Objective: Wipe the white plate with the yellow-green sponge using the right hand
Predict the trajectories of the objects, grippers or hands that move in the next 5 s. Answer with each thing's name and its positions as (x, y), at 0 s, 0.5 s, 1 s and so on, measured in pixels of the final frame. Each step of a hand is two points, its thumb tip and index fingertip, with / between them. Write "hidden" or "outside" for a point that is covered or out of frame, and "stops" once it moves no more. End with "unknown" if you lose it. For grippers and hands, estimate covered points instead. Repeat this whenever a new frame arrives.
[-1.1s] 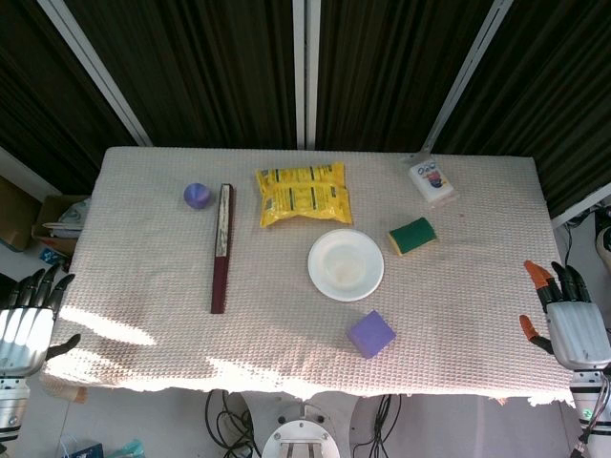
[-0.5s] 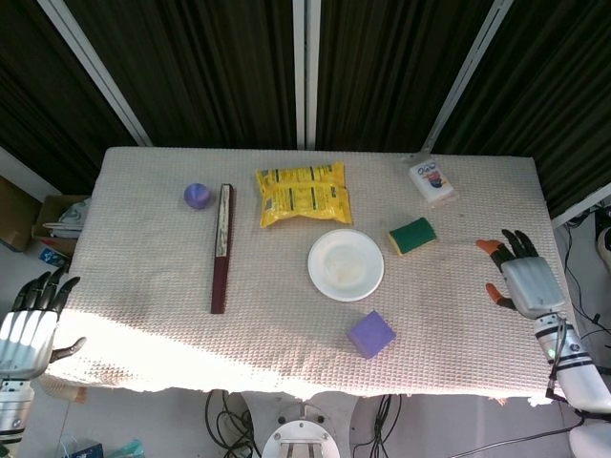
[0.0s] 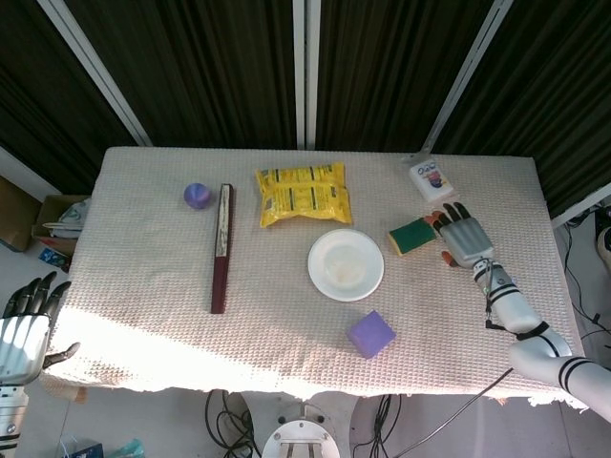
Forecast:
yellow-green sponge: (412, 236) (412, 236) (412, 239) (379, 260) (347, 273) (343, 269) (341, 269) (352, 264) (359, 261) (352, 262) (363, 253)
white plate: (346, 265) (346, 265) (346, 265) (346, 265) (345, 265) (344, 265) (344, 265) (353, 259) (360, 254) (349, 261) (348, 262)
right robot hand: (443, 253)/(425, 219) (421, 250)/(408, 224) (419, 250)/(407, 224) (388, 268)/(369, 246) (354, 281)/(335, 260) (348, 278)/(329, 258) (346, 278)/(326, 258) (356, 276)/(335, 255) (362, 273)/(342, 252) (354, 275)/(335, 256) (360, 267)/(343, 259)

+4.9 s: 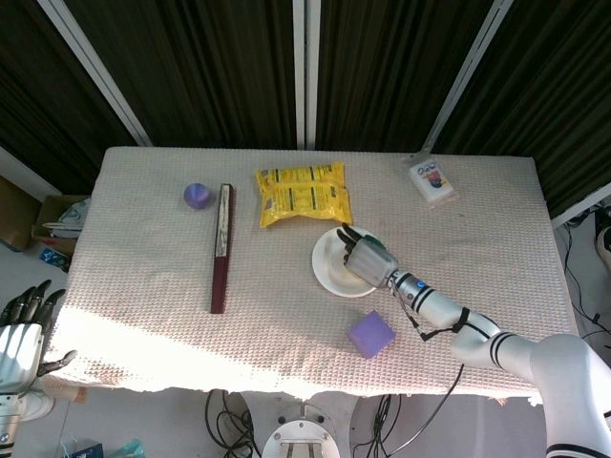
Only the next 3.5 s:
yellow-green sponge: (365, 253) (355, 253) (340, 256) (335, 259) (339, 252) (328, 257) (371, 252) (394, 250)
white plate: (349, 261) (343, 264) (328, 270) (327, 270) (327, 269) (327, 269) (336, 263) (339, 260)
right robot hand: (362, 267)/(345, 259) (354, 268)/(337, 259) (337, 271)/(319, 264) (332, 273)/(314, 267) (336, 267)/(318, 259) (326, 271)/(307, 265) (369, 263)/(353, 246) (392, 260)/(374, 233)

